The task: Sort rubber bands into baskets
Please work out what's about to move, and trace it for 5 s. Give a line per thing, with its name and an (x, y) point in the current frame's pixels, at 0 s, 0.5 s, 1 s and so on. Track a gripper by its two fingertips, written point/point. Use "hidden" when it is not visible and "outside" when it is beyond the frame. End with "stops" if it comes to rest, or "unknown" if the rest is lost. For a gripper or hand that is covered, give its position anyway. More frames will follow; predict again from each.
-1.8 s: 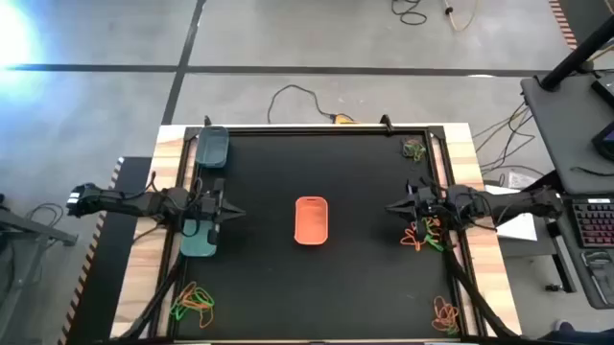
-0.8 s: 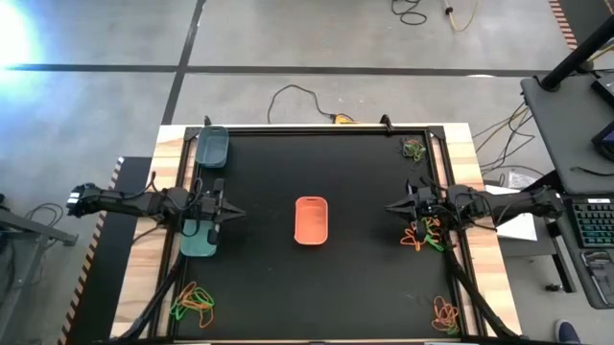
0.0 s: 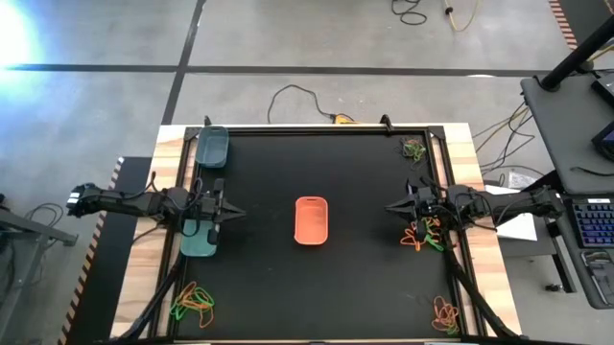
right gripper: (385, 207)/(385, 209) (385, 207)/(385, 209) (385, 207)/(385, 209) (385, 206)/(385, 210) (385, 206)/(386, 212) (390, 209)/(392, 218) (400, 219)/(405, 230) (408, 228)/(416, 240) (411, 231)/(416, 240) (413, 233)/(416, 239) (415, 234)/(417, 238)

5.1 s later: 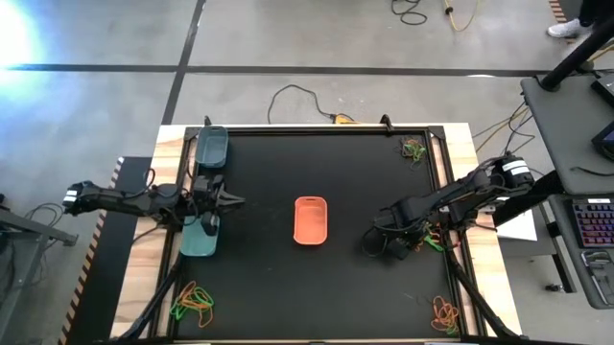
left gripper: (246, 199)/(246, 202) (244, 189)/(243, 196) (239, 187)/(240, 198) (237, 195)/(237, 206) (235, 194)/(234, 205) (235, 195)/(234, 207) (234, 197)/(233, 209) (234, 196)/(232, 208) (233, 194)/(231, 206) (233, 193)/(230, 205) (224, 187)/(220, 200)
right gripper: (415, 235)/(417, 238) (397, 227)/(399, 230) (349, 217)/(350, 219) (313, 216)/(313, 218) (310, 213)/(311, 223) (340, 213)/(342, 224) (369, 213)/(373, 224) (381, 219)/(384, 227) (392, 224)/(395, 230) (404, 230)/(406, 233) (376, 221)/(377, 224)

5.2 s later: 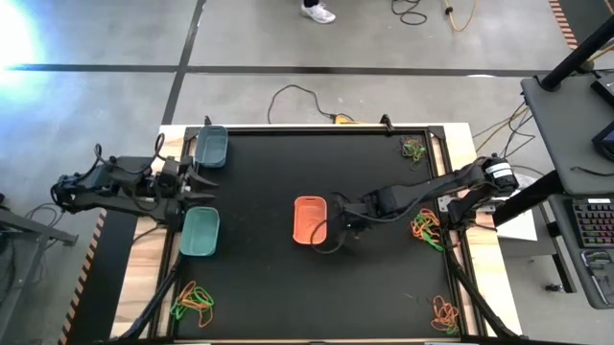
orange rubber band: (418, 229) (418, 229) (418, 229) (418, 229) (418, 229) (418, 229) (415, 229) (397, 226) (381, 225) (368, 226) (358, 226)
left gripper: (220, 185)/(216, 197) (222, 191)/(219, 202) (220, 196)/(217, 207) (221, 194)/(219, 205) (227, 191)/(224, 203) (237, 191)/(235, 203) (244, 191)/(242, 204) (237, 189)/(235, 202) (231, 189)/(229, 201) (229, 191)/(225, 204) (226, 193)/(222, 206)
right gripper: (365, 218)/(366, 220) (316, 217)/(317, 219) (310, 212)/(313, 219) (322, 203)/(326, 214) (355, 199)/(359, 210) (387, 212)/(392, 221) (411, 221)/(415, 228) (396, 219)/(399, 223) (382, 217)/(384, 220) (369, 217)/(371, 220) (359, 216)/(361, 219)

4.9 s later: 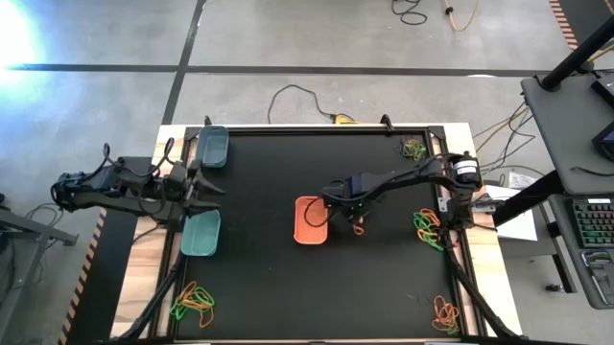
orange rubber band: (358, 226) (358, 226) (355, 225) (355, 225) (355, 225) (355, 225) (355, 225) hidden hidden (322, 223) hidden
right gripper: (359, 217)/(361, 219) (359, 216)/(362, 219) (329, 197)/(333, 202) (330, 202)/(335, 209) (331, 206)/(337, 215) (339, 212)/(345, 221) (351, 219)/(358, 227) (351, 219)/(356, 224) (346, 218)/(348, 221) (328, 218)/(330, 221) (313, 219)/(315, 223)

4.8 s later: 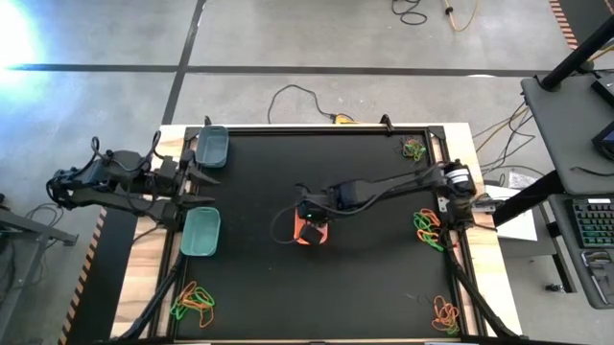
orange rubber band: (429, 218) (429, 218) (429, 218) (429, 218) (429, 218) (429, 218) (429, 218) (430, 218) (424, 211) (416, 206) (413, 210)
left gripper: (222, 183)/(216, 199) (222, 183)/(216, 199) (222, 183)/(216, 199) (238, 182)/(237, 195) (253, 182)/(256, 194) (267, 185)/(271, 197) (281, 188)/(285, 201) (271, 183)/(273, 197) (257, 178)/(259, 192) (244, 175)/(246, 188) (234, 176)/(235, 191)
right gripper: (315, 219)/(317, 222) (310, 218)/(314, 224) (309, 209)/(316, 219) (364, 211)/(370, 222) (401, 212)/(407, 222) (410, 210)/(418, 218) (419, 208)/(429, 214) (427, 211)/(431, 214) (420, 205)/(423, 207) (402, 197)/(405, 199) (356, 195)/(359, 198)

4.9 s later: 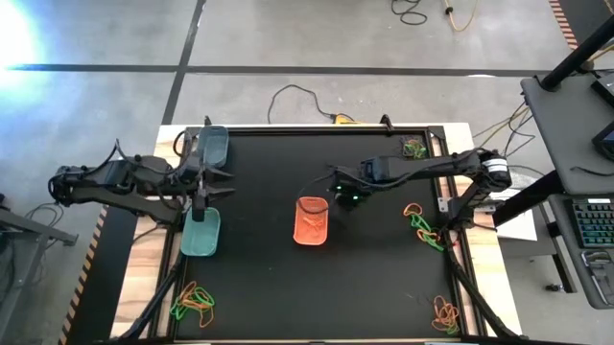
orange rubber band: (413, 210) (413, 210) (413, 210) (413, 210) (413, 210) (413, 210) hidden hidden hidden hidden (313, 212)
left gripper: (235, 176)/(236, 191) (232, 175)/(232, 190) (228, 174)/(228, 190) (232, 176)/(232, 190) (235, 177)/(235, 191) (235, 177)/(235, 191) (231, 177)/(230, 191) (230, 179)/(228, 193) (230, 181)/(228, 195) (239, 188)/(238, 201) (254, 202)/(252, 215)
right gripper: (361, 194)/(364, 196) (338, 202)/(343, 207) (315, 210)/(322, 217) (357, 207)/(366, 214) (398, 205)/(409, 210) (411, 206)/(415, 208) (386, 193)/(389, 196) (347, 201)/(350, 204) (313, 210)/(317, 214) (319, 216)/(326, 224) (335, 236)/(341, 244)

